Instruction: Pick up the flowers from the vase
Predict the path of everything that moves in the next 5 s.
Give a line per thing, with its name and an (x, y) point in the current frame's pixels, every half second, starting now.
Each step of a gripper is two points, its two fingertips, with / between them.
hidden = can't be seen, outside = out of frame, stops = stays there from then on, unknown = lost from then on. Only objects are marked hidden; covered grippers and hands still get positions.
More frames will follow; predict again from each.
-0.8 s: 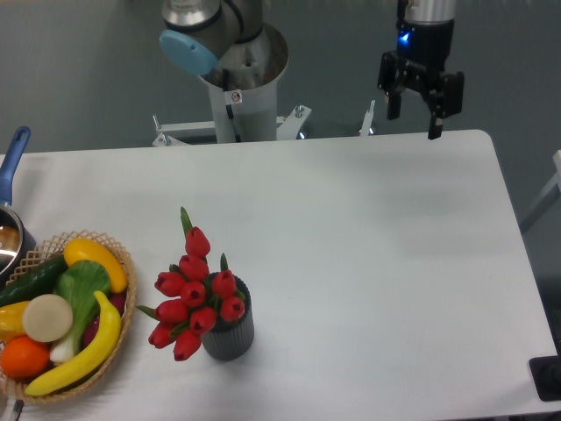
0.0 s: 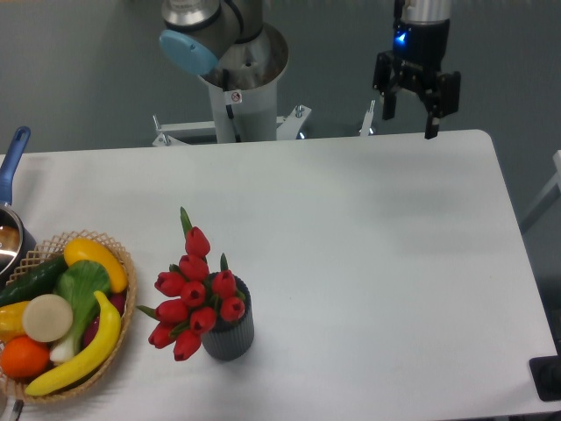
gripper: (431, 135)/(391, 118) (408, 150)/(361, 134) (372, 172)/(320, 153) (309, 216)/(263, 188) (300, 240)/(249, 213) (255, 274)/(211, 240) (244, 286)/(203, 250) (247, 297)/(205, 260) (235, 307)/(196, 269) (226, 313)/(187, 274) (219, 317)/(193, 291)

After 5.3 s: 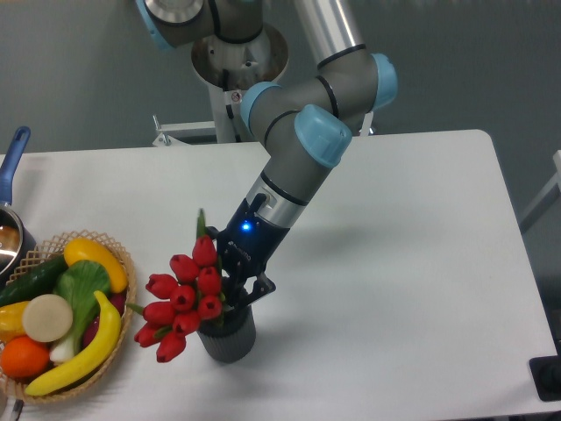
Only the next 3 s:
red tulip bouquet: (186, 297) (188, 296) (181, 279) (180, 255) (187, 237) (213, 220) (283, 202)
gripper: (215, 316)/(196, 297) (219, 314)/(200, 295) (210, 299)/(189, 280) (210, 279)/(187, 260) (209, 271)/(183, 250) (227, 257)/(196, 236) (298, 241)/(263, 222)

